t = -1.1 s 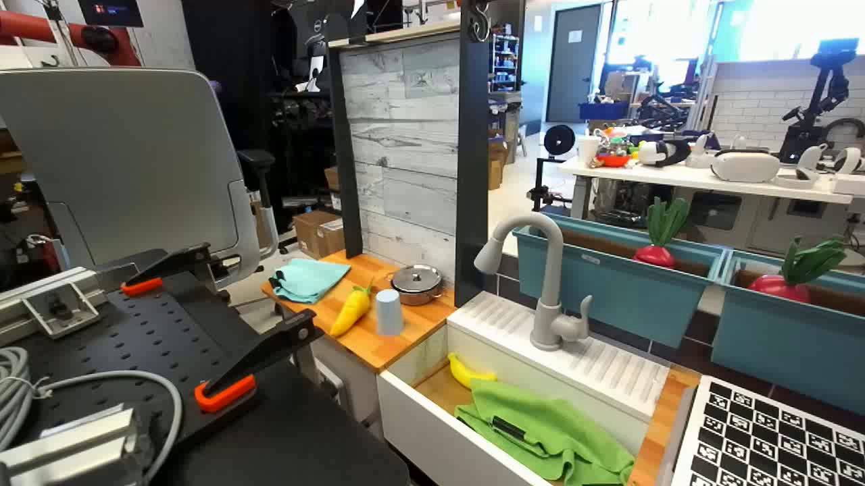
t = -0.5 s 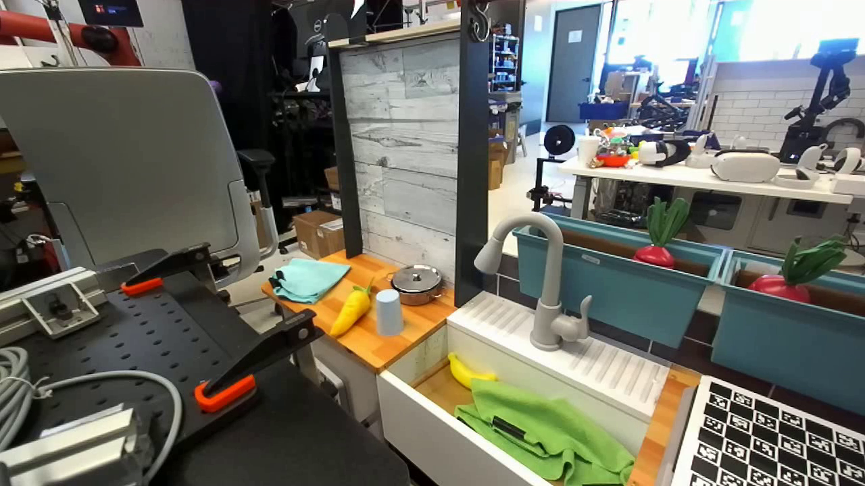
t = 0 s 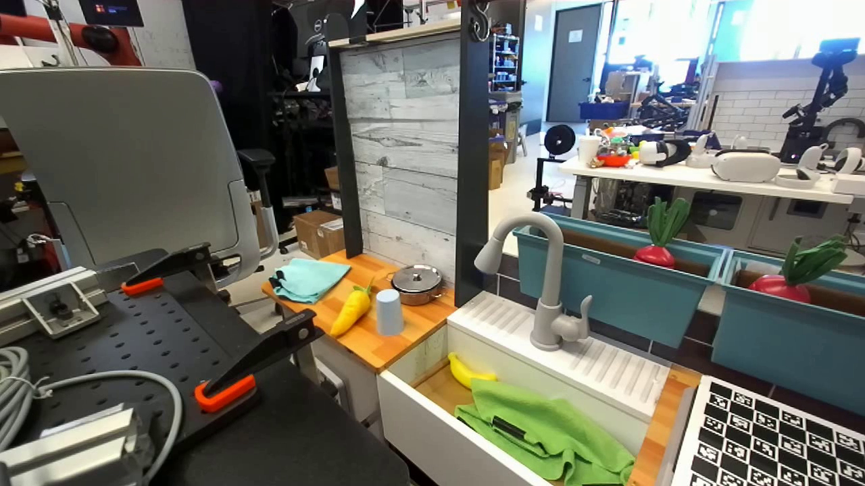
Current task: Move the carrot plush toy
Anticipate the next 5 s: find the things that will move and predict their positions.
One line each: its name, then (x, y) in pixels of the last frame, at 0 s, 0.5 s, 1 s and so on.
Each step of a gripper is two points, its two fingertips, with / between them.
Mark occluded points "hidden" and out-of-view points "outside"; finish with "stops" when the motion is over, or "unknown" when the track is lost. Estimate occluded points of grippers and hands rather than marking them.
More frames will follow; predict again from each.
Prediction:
orange carrot plush toy: (353, 309) (353, 309) (353, 309) (353, 309) (353, 309) (353, 309) (352, 310) (350, 310) (344, 307) (340, 299) (334, 279)
gripper: outside/(12, 10) (101, 74)/(123, 76) (198, 122)/(212, 116) (275, 177)/(283, 166) (310, 244)/(317, 229) (331, 288)/(335, 271) (342, 314)/(346, 295) (358, 315)/(361, 299) (357, 314)/(357, 308) (355, 308)/(355, 306) (346, 280)/(346, 278)

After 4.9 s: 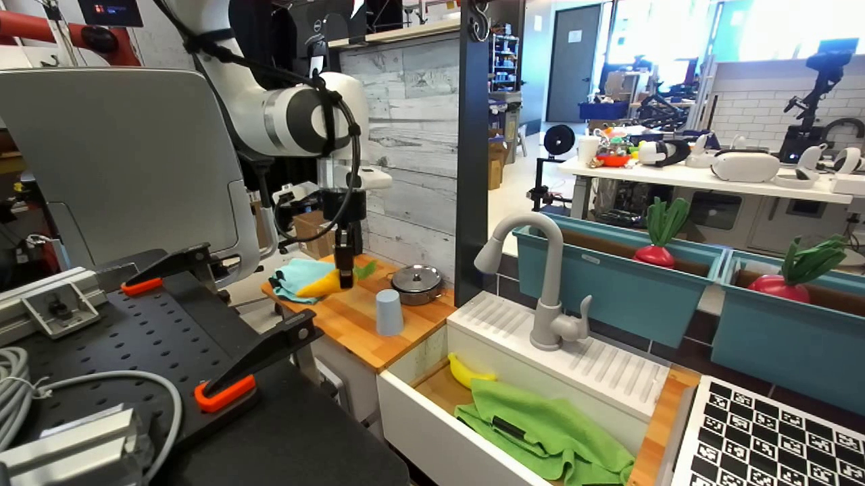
orange carrot plush toy: (333, 281) (343, 270) (353, 259) (360, 253) (362, 260) (364, 267) stops
gripper: (347, 287)/(347, 285) (339, 244)/(341, 242) (355, 251)/(358, 248) (363, 263)/(367, 261) (365, 263)/(368, 261) (371, 270)/(374, 268) (368, 282)/(374, 278) (361, 282)/(380, 270) (349, 277)/(368, 262) (332, 258)/(348, 240) (324, 255)/(340, 236)

